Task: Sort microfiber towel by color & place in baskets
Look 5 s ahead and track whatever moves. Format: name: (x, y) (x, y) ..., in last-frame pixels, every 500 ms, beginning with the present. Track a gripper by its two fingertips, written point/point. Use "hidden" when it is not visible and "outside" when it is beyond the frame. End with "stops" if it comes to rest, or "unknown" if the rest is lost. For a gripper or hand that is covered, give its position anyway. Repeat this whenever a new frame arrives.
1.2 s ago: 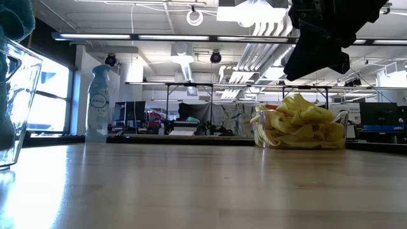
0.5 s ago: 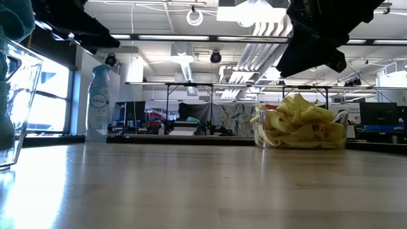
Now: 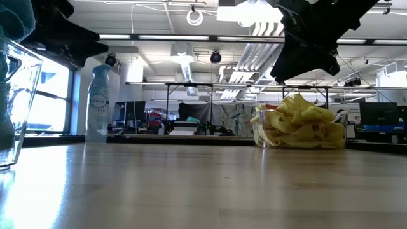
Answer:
robot's left gripper: (110, 48)/(102, 38) (106, 57)/(97, 48) stops
robot's right gripper: (271, 85)/(275, 89) (272, 87)/(275, 90) (276, 92)/(279, 95) (278, 103)/(278, 103) (267, 102)/(267, 102) (297, 102)/(297, 102) (315, 60)/(315, 60) (322, 54)/(322, 54) (330, 67)/(330, 67) (331, 82)/(331, 82) (331, 82)/(331, 82)

